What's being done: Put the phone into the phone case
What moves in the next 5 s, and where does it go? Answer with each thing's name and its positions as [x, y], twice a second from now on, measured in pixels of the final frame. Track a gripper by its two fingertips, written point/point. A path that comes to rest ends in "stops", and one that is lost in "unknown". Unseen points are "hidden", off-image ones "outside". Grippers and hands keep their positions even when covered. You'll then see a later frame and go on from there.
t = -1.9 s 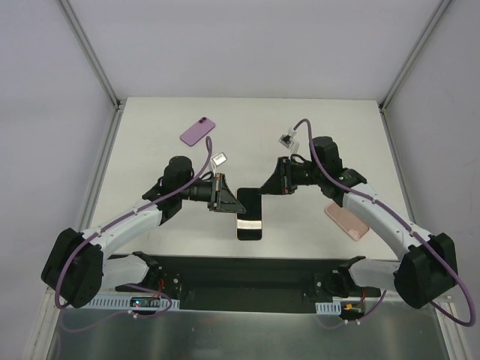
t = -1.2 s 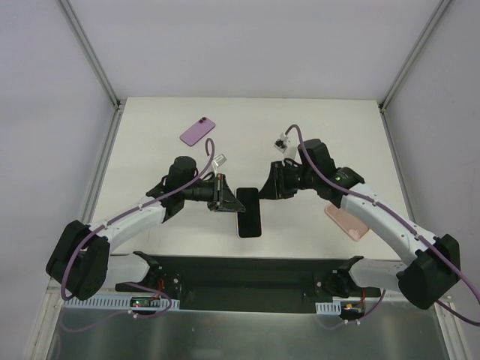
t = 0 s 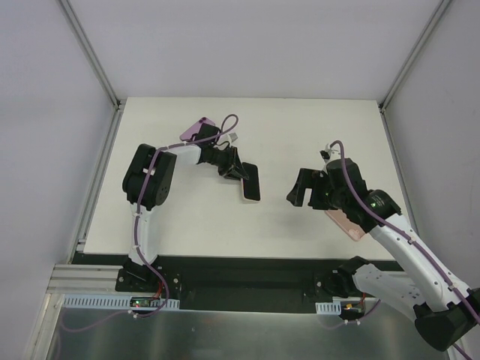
purple phone: [197, 131] [197, 131] [197, 131] [197, 131] [197, 131] [197, 131] [196, 138] [193, 157] [189, 176] [187, 189] [186, 190]
robot's left gripper: [248, 178]/[250, 177] [225, 170]/[236, 163] [184, 135]/[198, 124] [175, 120]/[193, 117] [186, 124]/[203, 132] [185, 131]/[202, 140] [187, 133]/[199, 139] [180, 150]/[194, 155] [179, 186]/[194, 190] [177, 191]/[193, 192] [180, 185]/[194, 186]
robot's right gripper: [289, 197]/[313, 199] [295, 199]/[320, 204] [300, 200]/[326, 207] [301, 203]/[327, 208] [300, 204]/[327, 207] [301, 204]/[328, 207] [302, 204]/[328, 207] [303, 203]/[330, 206] [310, 204]/[337, 209] [323, 194]/[347, 203] [324, 194]/[341, 203]

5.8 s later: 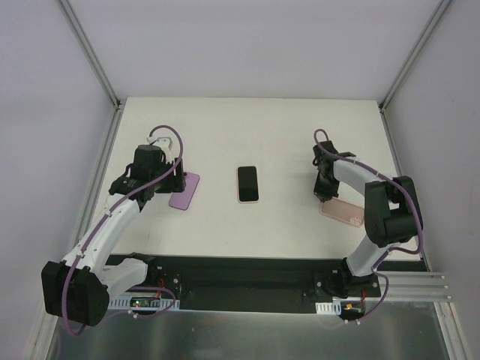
purple phone: [185, 191] [185, 191] [185, 191] [185, 191] [185, 191] [185, 191] [200, 192] [215, 192] [224, 187] stops
pink phone case: [343, 212] [296, 203] [286, 223] stops
robot's left gripper: [169, 183]/[185, 183] [165, 187]/[181, 185] [169, 192]/[188, 193] [168, 191]/[189, 198] [174, 190]/[193, 199] [178, 191]/[193, 198] [194, 195]/[207, 199] [208, 195]/[220, 196] [219, 190]/[226, 191] stops
robot's right gripper: [323, 200]/[323, 200] [289, 207]/[289, 207] [280, 243]/[281, 237] [273, 239]/[283, 213] [277, 222]/[296, 201] [278, 218]/[300, 201] [266, 211]/[289, 200] [255, 207]/[273, 196] [247, 198]/[255, 187] [236, 176]/[238, 169] [238, 172]/[240, 172]

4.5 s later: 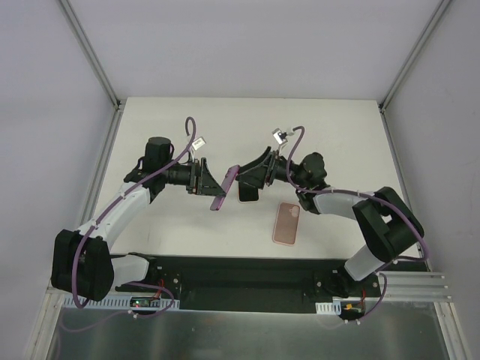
purple phone: [225, 187] [226, 187] [226, 189] [225, 192] [225, 194] [226, 195] [229, 200] [237, 209] [240, 217] stops
robot's left gripper: [221, 191]/[226, 192] [222, 191]/[227, 191] [222, 191]/[227, 191] [222, 197]/[225, 197] [222, 197]/[225, 197] [222, 199]/[226, 198] [223, 198]/[227, 197] [215, 180]/[221, 194] [219, 190]/[221, 213] [221, 202]/[224, 221] [223, 214]/[224, 216]
robot's right gripper: [236, 176]/[238, 169] [239, 171]/[240, 172] [251, 171]/[256, 157] [254, 190]/[255, 163] [245, 198]/[239, 174] [239, 193]/[232, 176] [240, 188]/[240, 188] [251, 203]/[251, 202] [255, 213]/[255, 213] stops

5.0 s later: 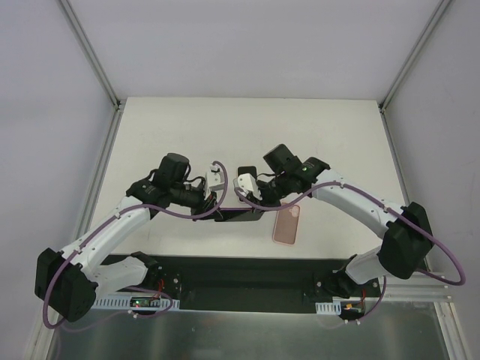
purple phone: [239, 214] [240, 214] [246, 210] [255, 204] [275, 215] [278, 215] [280, 217] stops
robot's left gripper: [224, 214]/[224, 215] [226, 212]/[227, 212] [229, 214]/[229, 214] [241, 209]/[241, 209] [265, 220]/[265, 220] [270, 221]/[271, 221] [270, 227]/[278, 225] [273, 235]/[284, 235] [269, 234]/[285, 236] [259, 213]/[270, 216] [259, 217]/[261, 218]
robot's right gripper: [253, 212]/[253, 211] [252, 212]/[251, 205] [262, 203]/[269, 180] [293, 182]/[312, 190] [309, 188]/[329, 201] [308, 199]/[327, 213] [306, 204]/[325, 217] [302, 207]/[321, 220] [302, 208]/[321, 221] [302, 210]/[321, 222] [295, 219]/[311, 228]

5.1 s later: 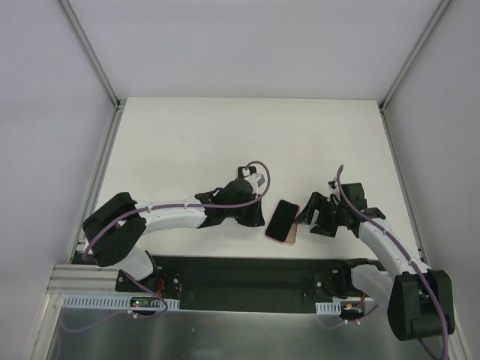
purple phone: [282, 220] [282, 220] [282, 220] [281, 220] [281, 221] [283, 221] [284, 221] [280, 221] [272, 221] stops
pink phone case: [286, 223] [286, 223] [286, 223] [285, 223] [285, 223] [286, 223] [284, 223] [280, 222] [272, 222] stops
robot's left gripper: [264, 223]/[265, 223] [266, 231]/[267, 231] [267, 226]/[268, 226] [269, 227]/[270, 227] [261, 225]/[261, 225] [270, 230]/[270, 230] [275, 230]/[276, 230] [262, 223]/[272, 225] [258, 218]/[268, 220] [254, 217]/[264, 220] [259, 221]/[267, 224]
robot's right gripper: [294, 221]/[310, 230] [292, 223]/[307, 231] [291, 222]/[300, 228] [295, 225]/[297, 227] [292, 223]/[299, 228] [290, 224]/[298, 229] [287, 226]/[294, 230] [286, 227]/[291, 229] [274, 234]/[278, 234] [274, 231]/[285, 233] [283, 219]/[302, 224]

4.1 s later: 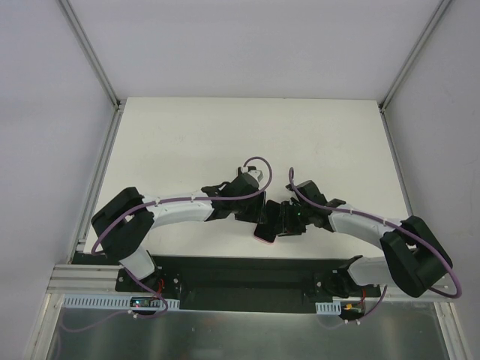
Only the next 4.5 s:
purple phone: [269, 221] [270, 221] [270, 221] [271, 224] [272, 227] [273, 227] [274, 228] stops
pink phone case: [269, 223] [270, 222] [270, 222] [271, 225] [272, 227] [273, 227] [274, 229] stops
robot's left gripper: [256, 218]/[266, 220] [255, 218]/[265, 221] [259, 222]/[267, 225] [262, 234]/[268, 236] [260, 219]/[268, 220] [263, 222]/[270, 223] [266, 222]/[268, 222] [267, 227]/[269, 227] stops
robot's right gripper: [273, 233]/[278, 234] [274, 227]/[290, 230] [286, 219]/[305, 225] [288, 225]/[307, 231] [282, 228]/[299, 232] [280, 227]/[297, 231] [277, 227]/[294, 232] [272, 223]/[287, 229] [271, 215]/[284, 222] [268, 219]/[279, 225]

